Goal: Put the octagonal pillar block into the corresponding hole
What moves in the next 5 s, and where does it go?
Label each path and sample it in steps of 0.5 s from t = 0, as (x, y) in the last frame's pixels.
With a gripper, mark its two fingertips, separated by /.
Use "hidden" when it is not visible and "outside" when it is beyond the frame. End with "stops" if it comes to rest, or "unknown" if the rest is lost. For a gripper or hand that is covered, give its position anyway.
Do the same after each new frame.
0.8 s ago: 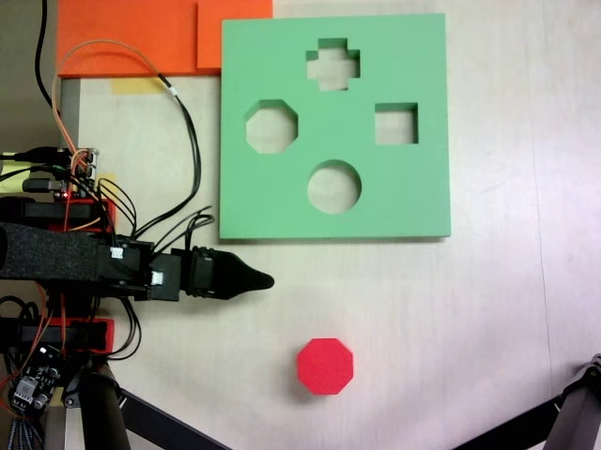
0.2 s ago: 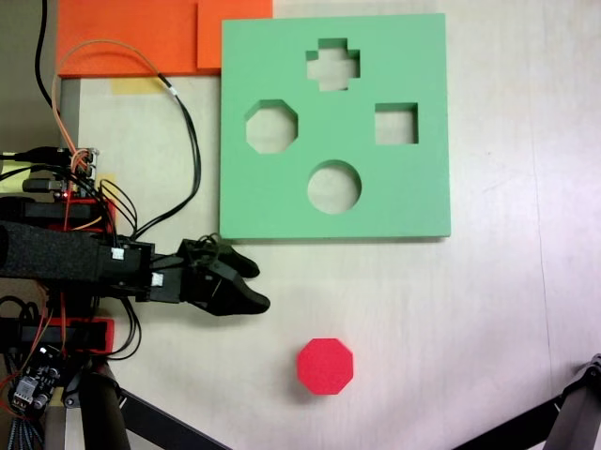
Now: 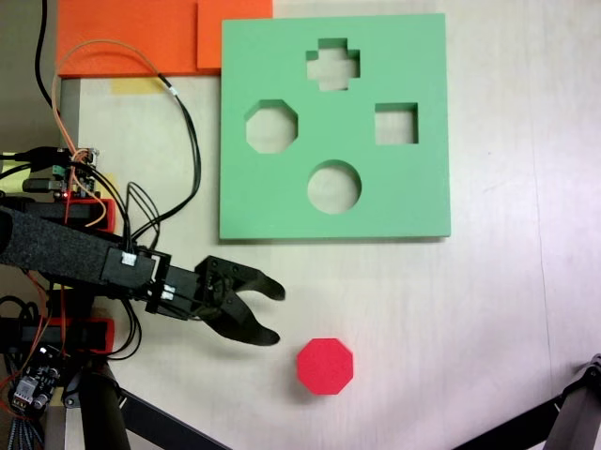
red octagonal pillar block: (325, 366) (325, 366) (325, 366) (325, 366) (332, 368) (335, 368) (336, 368) (337, 367) (339, 362) (331, 358) (313, 344)
black robot gripper: (284, 295)/(279, 339) (303, 331)/(292, 370) (303, 336)/(293, 378) (305, 342)/(297, 383) (313, 345)/(304, 386) (325, 338)/(322, 383) (337, 328)/(341, 378) (337, 339)/(336, 388) (341, 338)/(341, 384) (336, 335)/(330, 380) (317, 322)/(306, 368)

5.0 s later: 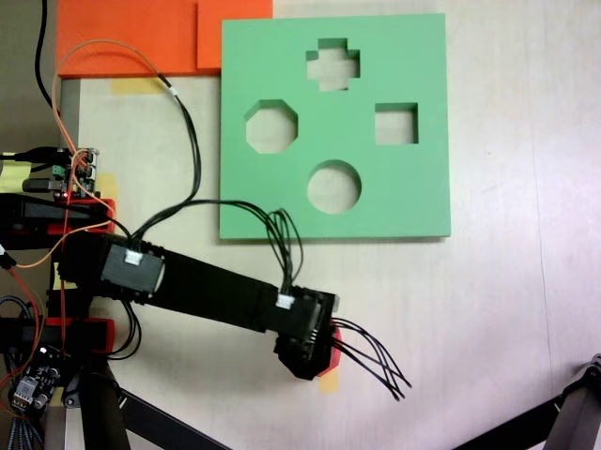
red octagonal pillar block: (313, 344) (311, 246) (280, 147) (271, 131) (265, 118) stops
black robot gripper: (317, 322)/(306, 368) (309, 220)/(301, 271) (280, 119)/(275, 173) (270, 103)/(266, 155) (264, 91)/(261, 142) (268, 93)/(271, 143) (264, 89)/(273, 142) (283, 131)/(292, 156) (290, 194)/(296, 197) (278, 251)/(282, 251) (274, 264)/(277, 264)

